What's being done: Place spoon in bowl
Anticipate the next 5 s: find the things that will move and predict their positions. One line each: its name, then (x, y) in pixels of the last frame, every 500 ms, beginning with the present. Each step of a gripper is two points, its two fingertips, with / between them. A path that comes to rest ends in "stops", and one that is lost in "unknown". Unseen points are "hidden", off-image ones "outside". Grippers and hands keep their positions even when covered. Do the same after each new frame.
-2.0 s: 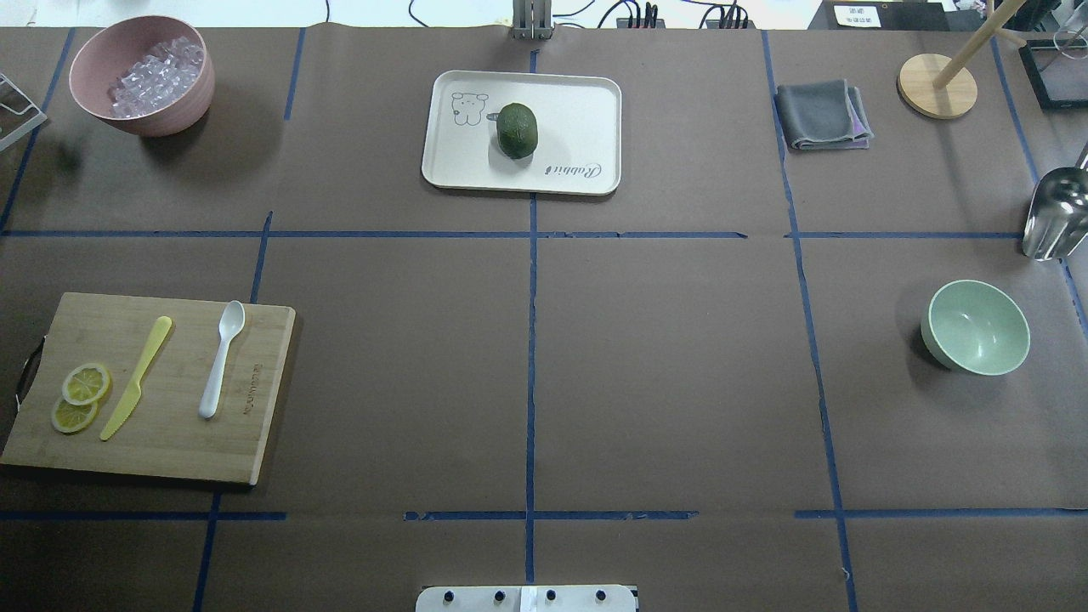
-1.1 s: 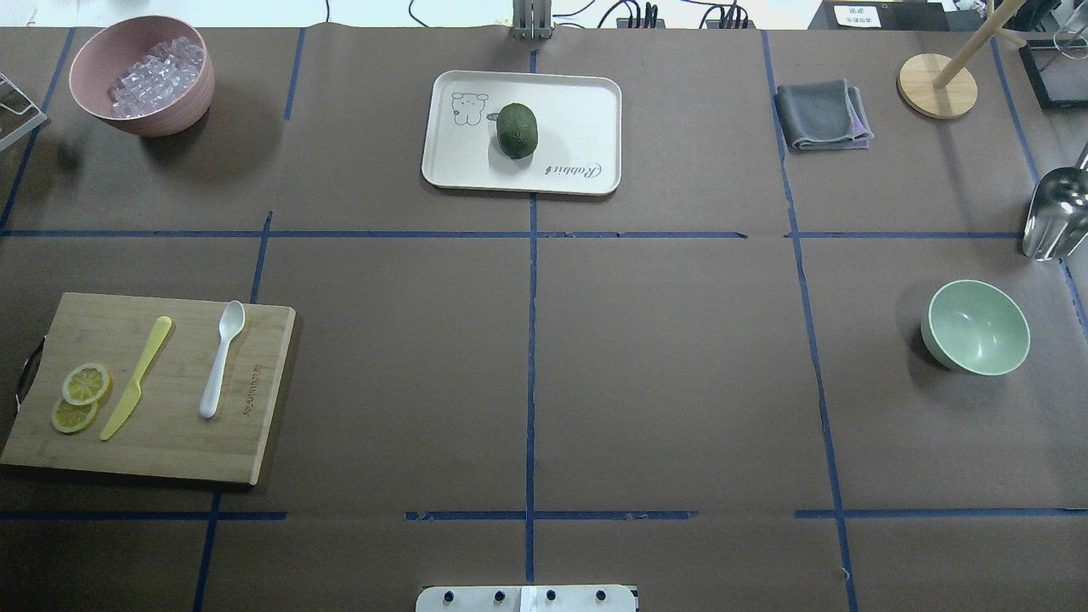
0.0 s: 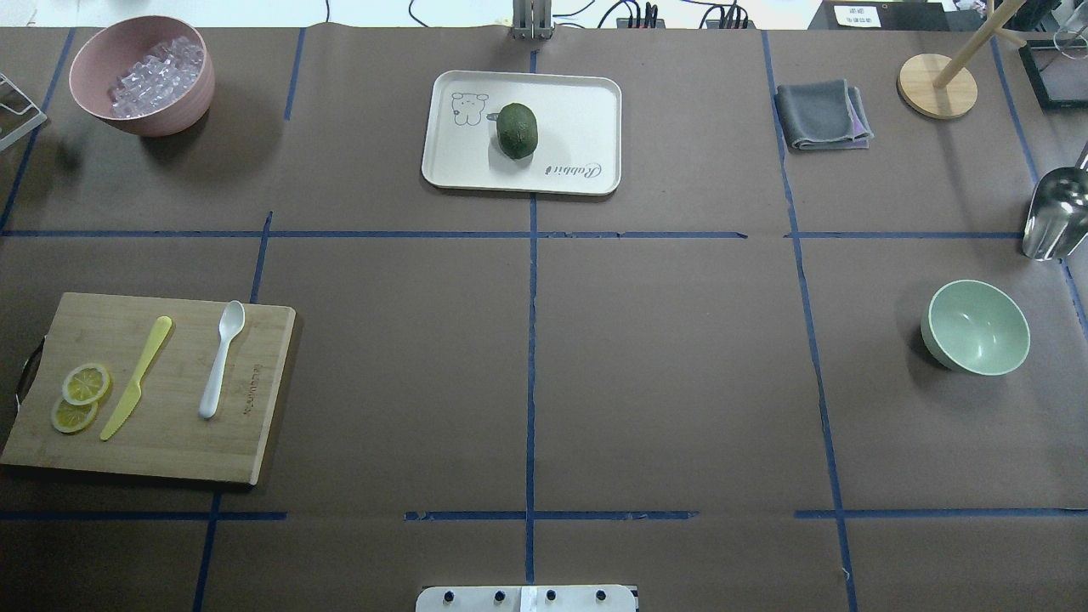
light green bowl: (976, 328) (976, 328) (976, 328) (976, 328) (976, 328) (976, 328) (975, 328) (969, 330) (907, 289) (774, 264) (610, 299)
robot's right gripper: outside outside outside (1020, 293)/(1079, 296) (984, 318)/(1043, 319) (986, 325)/(1045, 326) (988, 328)/(1046, 330) (998, 335)/(1008, 335) (958, 313)/(960, 314) (797, 278)/(800, 279) (627, 306)/(630, 307)

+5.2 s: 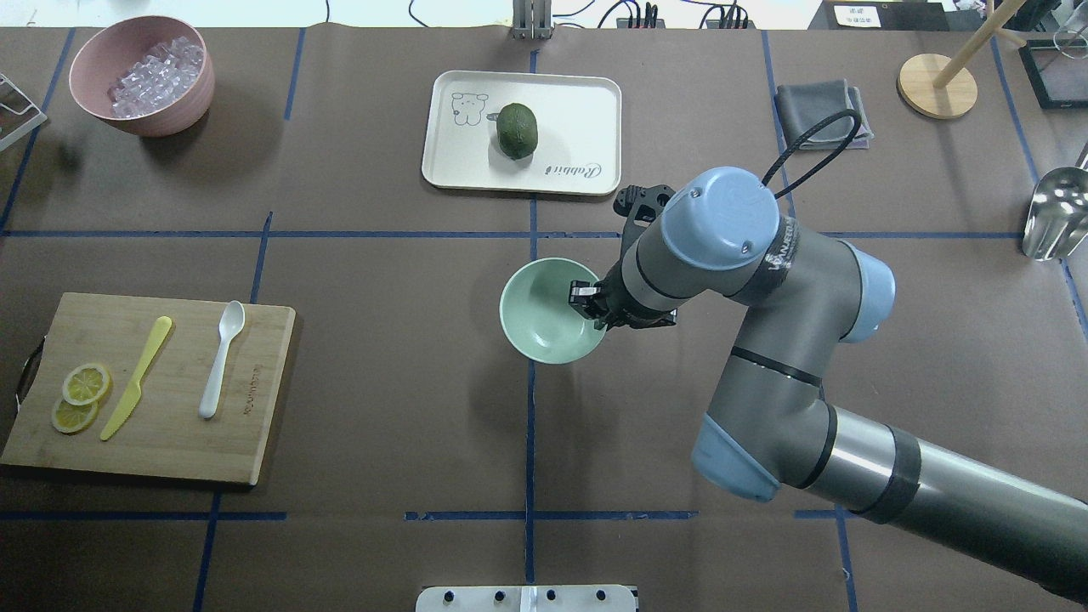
light green bowl: (552, 311) (540, 325) (528, 338) (522, 345) stops
robot's left gripper: outside outside outside outside outside outside (70, 288)/(140, 291) (167, 331)/(229, 332) (196, 342)/(251, 344) (203, 345)/(250, 347) (206, 347)/(246, 349)
robot's right gripper: (602, 320)/(606, 320) (580, 344)/(583, 345) (566, 350)/(571, 351) (545, 346)/(583, 352) (566, 311)/(630, 322) (644, 253)/(713, 257) (782, 203)/(851, 198) (913, 192)/(981, 179) (939, 198)/(1006, 184) stops

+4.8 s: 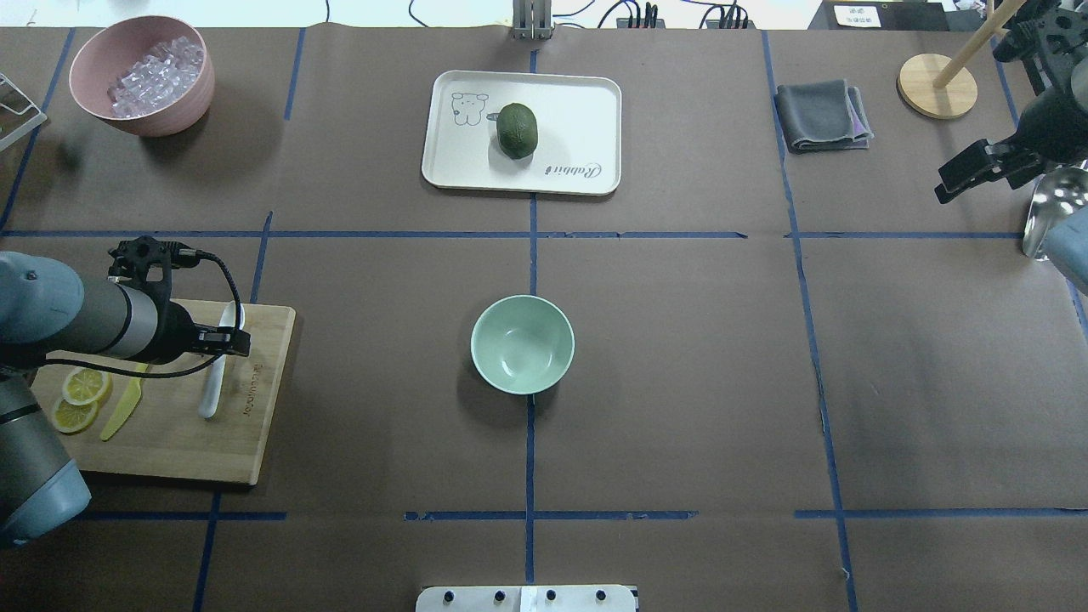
white plastic spoon: (221, 355) (221, 355) (221, 356) (222, 361) (321, 345) (482, 362) (505, 368) (526, 368) stops
robot's left gripper: (205, 346)/(248, 348) (209, 347)/(244, 349) (222, 348)/(232, 349) (224, 351)/(234, 351) (327, 332)/(338, 331) (476, 348)/(487, 345) (505, 357)/(515, 354) (506, 355)/(526, 350) (467, 339)/(534, 319) (305, 279)/(381, 276) (58, 207)/(135, 217)
robot's right gripper: (941, 197)/(1008, 183) (942, 197)/(1008, 183) (946, 202)/(1013, 189) (949, 207)/(1016, 194) (949, 209)/(1015, 196) (950, 209)/(1016, 196) (950, 209)/(1017, 197) (952, 211)/(1018, 199) (957, 215)/(1024, 203) (1033, 238)/outside outside

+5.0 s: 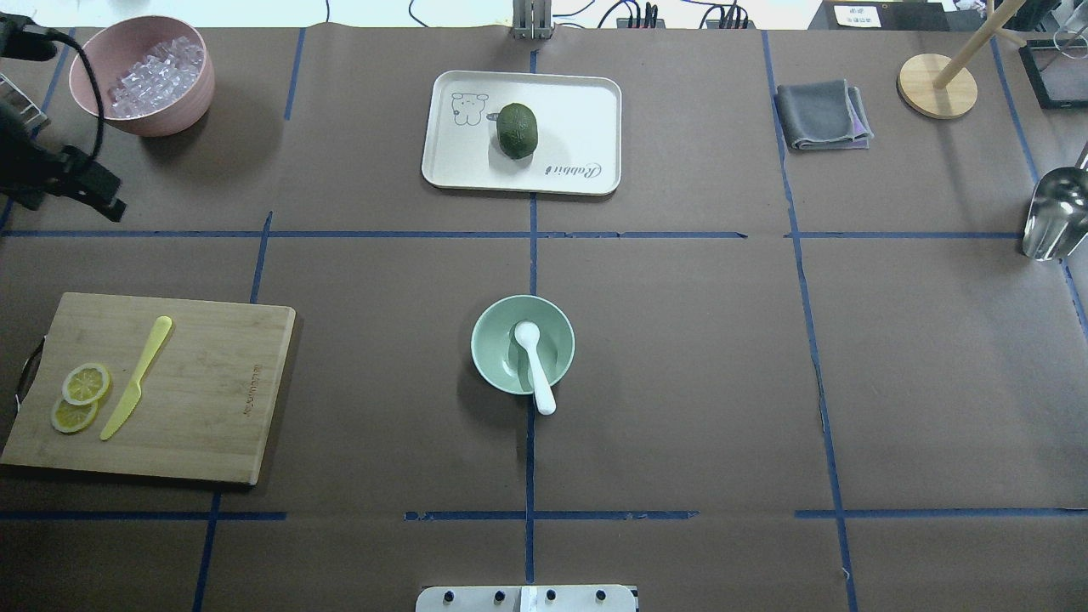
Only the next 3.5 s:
robot's left gripper: (41, 204)/(118, 215) outside outside outside stops

